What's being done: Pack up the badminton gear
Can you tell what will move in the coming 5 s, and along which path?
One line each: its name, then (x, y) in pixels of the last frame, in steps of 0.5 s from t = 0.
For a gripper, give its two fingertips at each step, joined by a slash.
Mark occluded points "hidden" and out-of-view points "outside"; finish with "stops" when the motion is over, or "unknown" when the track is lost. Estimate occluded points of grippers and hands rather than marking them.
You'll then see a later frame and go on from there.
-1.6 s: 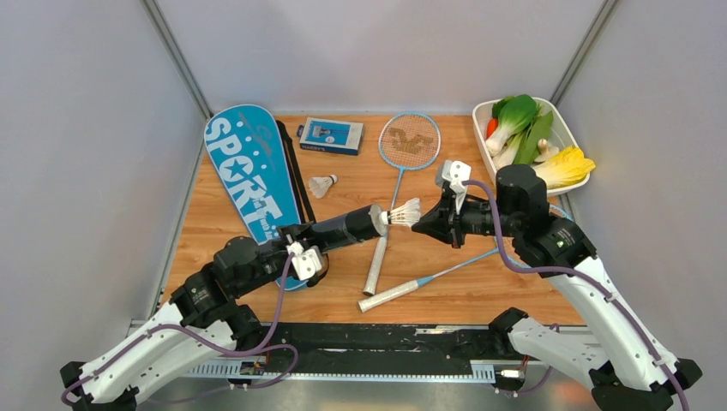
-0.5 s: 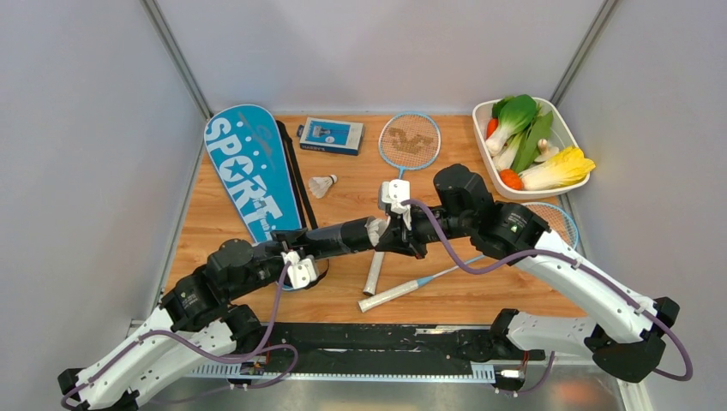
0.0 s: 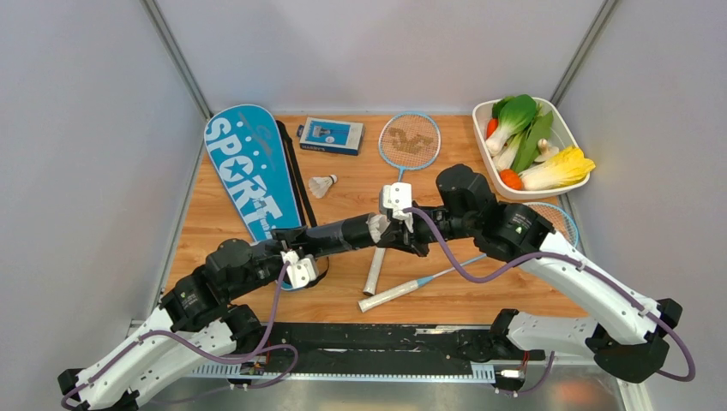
black shuttlecock tube: (315, 242) (314, 244) (314, 247) (313, 248) (309, 247) (305, 246) (293, 237) (277, 224) (261, 213) (259, 217) (257, 221)
white shuttlecock: (374, 228) hidden hidden hidden hidden hidden hidden hidden (280, 173) (274, 175) (269, 175)
robot's left gripper: (310, 229)/(319, 257) (313, 230)/(321, 258) (315, 231)/(322, 259) (315, 234)/(322, 261) (313, 231)/(322, 258) (313, 230)/(324, 257) (308, 222)/(321, 249) (289, 207)/(310, 230) (252, 205)/(280, 220) (250, 211)/(278, 226) (249, 211)/(276, 227)
robot's right gripper: (377, 243)/(377, 243) (381, 240)/(381, 234) (378, 242)/(378, 239) (363, 249)/(363, 249) (358, 246)/(358, 246) (349, 242)/(349, 242) (362, 230)/(368, 212) (388, 184)/(406, 174) (350, 185)/(369, 179) (310, 178)/(330, 172) (327, 187)/(337, 184)

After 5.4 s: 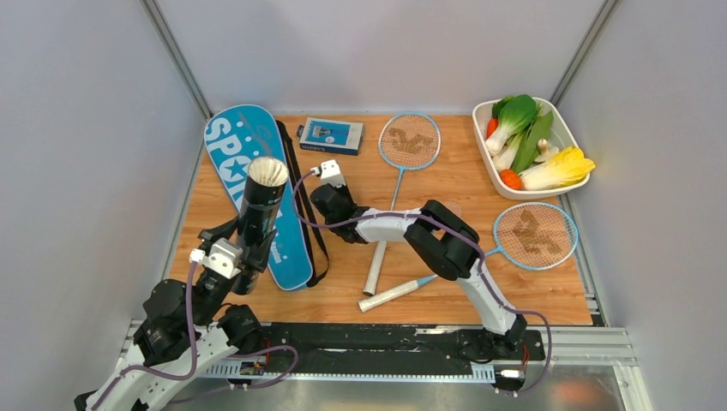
black shuttlecock tube: (256, 224) (269, 237) (267, 245) (267, 249) (273, 254) (276, 255) (276, 256) (279, 254) (282, 252) (287, 251) (294, 248)
white shuttlecock: (266, 176) (301, 204) (316, 222) (320, 229) (327, 239) (333, 243) hidden hidden hidden hidden hidden
white shuttlecock: hidden (354, 137) (376, 170) (384, 208) (381, 222) (362, 240) (350, 243) (351, 241) stops
robot's left gripper: (248, 212)/(276, 228) (261, 223)/(284, 244) (268, 230)/(286, 253) (268, 231)/(286, 255) (276, 236)/(291, 261) (282, 239)/(296, 264) (284, 239)/(297, 265) (287, 237)/(300, 263) (290, 236)/(302, 262) (294, 235)/(306, 261) (297, 234)/(308, 260)
robot's right gripper: (343, 190)/(343, 190) (359, 139)/(359, 139) (387, 160)/(387, 160) (391, 203)/(391, 203) (391, 216)/(391, 216) (364, 243)/(364, 243) (352, 240)/(353, 239) (360, 228)/(363, 225) (362, 231)/(362, 231) stops

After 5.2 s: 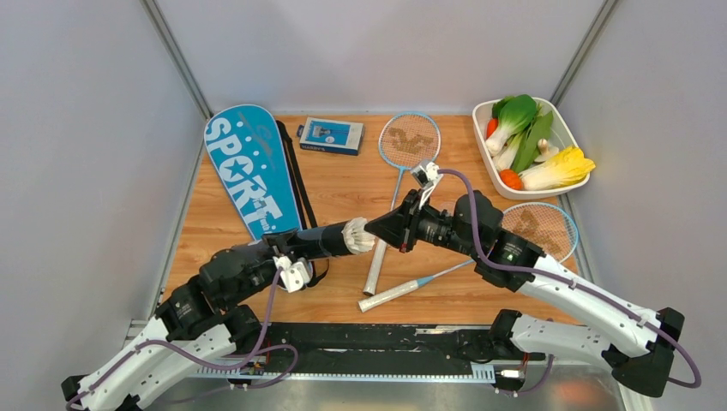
white shuttlecock: (356, 236) (349, 236) (350, 232) (350, 232) (348, 224) (342, 215) (338, 213) (336, 214) (337, 215) (340, 214) (344, 213)
clear plastic tube lid: (450, 212) (450, 212) hidden hidden hidden (450, 212) (450, 212) (450, 212) (449, 210) (442, 193) (434, 176)
robot's left gripper: (299, 231)/(311, 257) (302, 230)/(313, 256) (301, 231)/(312, 257) (300, 232)/(311, 258) (301, 226)/(314, 251) (299, 219)/(315, 244) (303, 220)/(320, 245) stops
robot's right gripper: (364, 227)/(364, 227) (355, 228)/(355, 228) (352, 225)/(352, 225) (351, 225)/(351, 225) (364, 221)/(375, 213) (416, 173)/(431, 173) (452, 188)/(465, 195) (449, 206)/(460, 214) (451, 215)/(458, 220) (457, 216)/(457, 216) (447, 176)/(447, 176)

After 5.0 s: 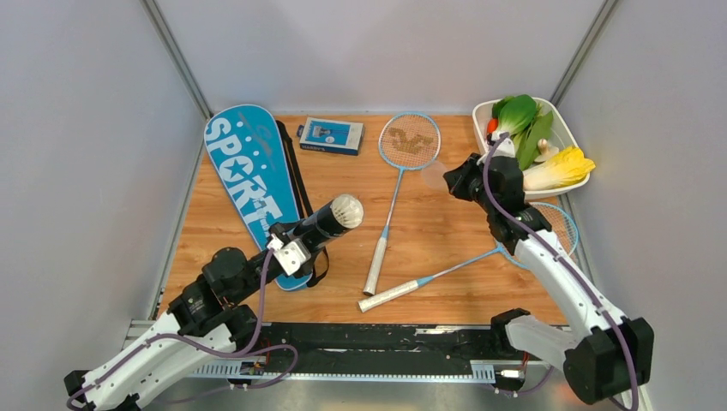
black shuttlecock tube: (304, 238) (313, 237) stops
white shuttlecock: (344, 213) (352, 214) (357, 215) (358, 215) (359, 217) (359, 218) hidden hidden hidden hidden hidden
clear plastic tube lid: (434, 175) (401, 196) (376, 211) (366, 213) (365, 215) (365, 216) (366, 219) (366, 221) (362, 221) (358, 220) (353, 221)
robot's right gripper: (445, 175)/(445, 175) (411, 179)/(411, 179) (380, 205)/(380, 205) (369, 203)/(369, 203) (370, 205)/(374, 201) (369, 208)/(377, 200) (366, 219)/(376, 206) (354, 215)/(360, 207) (362, 224)/(370, 211) (359, 226)/(363, 220) (360, 221)/(361, 219)

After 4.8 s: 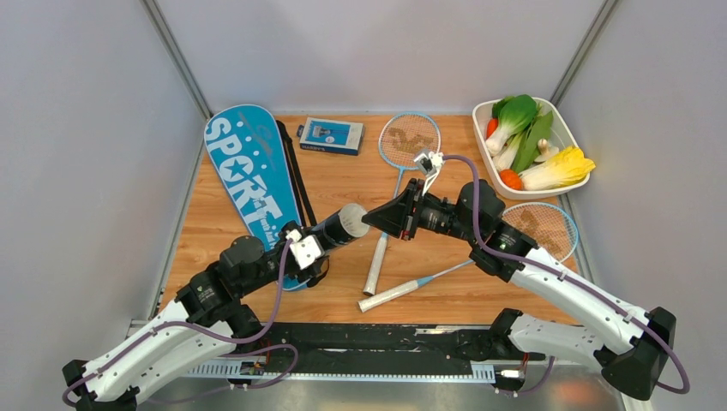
black shuttlecock tube: (317, 241) (317, 241) (317, 227) (316, 210) (316, 201) (321, 203) (355, 177) (453, 154) (457, 171) (454, 175) (450, 177)
clear plastic tube lid: (354, 220) (351, 222) (327, 195) (298, 159) (278, 134) (282, 125) (336, 85) (463, 77) (462, 109) (456, 118) (451, 121)
robot's left gripper: (316, 230)/(330, 255) (318, 227)/(331, 253) (321, 223)/(334, 248) (320, 192)/(339, 217) (325, 188)/(340, 209) (317, 187)/(334, 212) (301, 190)/(322, 215) (289, 209)/(318, 231) (285, 211)/(316, 233) (280, 210)/(312, 227) (295, 210)/(327, 220)
robot's right gripper: (360, 221)/(361, 219) (351, 222)/(355, 216) (351, 222)/(362, 208) (385, 231)/(397, 192) (337, 256)/(345, 218) (325, 257)/(331, 231) (345, 221)/(359, 203) (434, 179)/(456, 181) (443, 191)/(464, 194) (442, 193)/(464, 196) (436, 176)/(464, 180)

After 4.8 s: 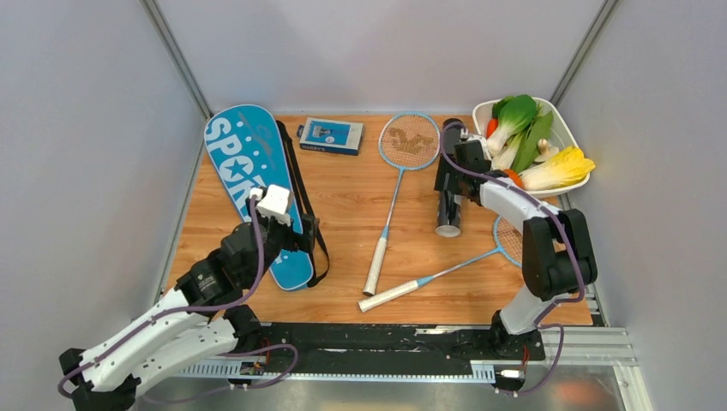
blue badminton racket: (395, 193) (395, 193) (394, 193) (392, 193) (390, 193) (387, 191) (381, 180) (387, 161) (399, 145) (411, 133) (423, 121)
robot's left gripper: (284, 207)/(318, 218) (334, 234)/(356, 242) (361, 252)/(380, 259) (370, 257)/(383, 262) (366, 260)/(373, 262) (365, 257)/(373, 257) (367, 258)/(373, 259) (357, 248)/(369, 249) (344, 240)/(364, 243) (288, 225)/(311, 221) (288, 245)/(306, 243)
robot's right gripper: (440, 185)/(468, 189) (418, 191)/(444, 192) (421, 200)/(447, 200) (421, 202)/(447, 202) (402, 217)/(421, 222) (375, 229)/(389, 235) (363, 244)/(365, 245) (365, 231)/(368, 233) (374, 207)/(378, 208) (391, 202)/(395, 202) (396, 214)/(400, 213)

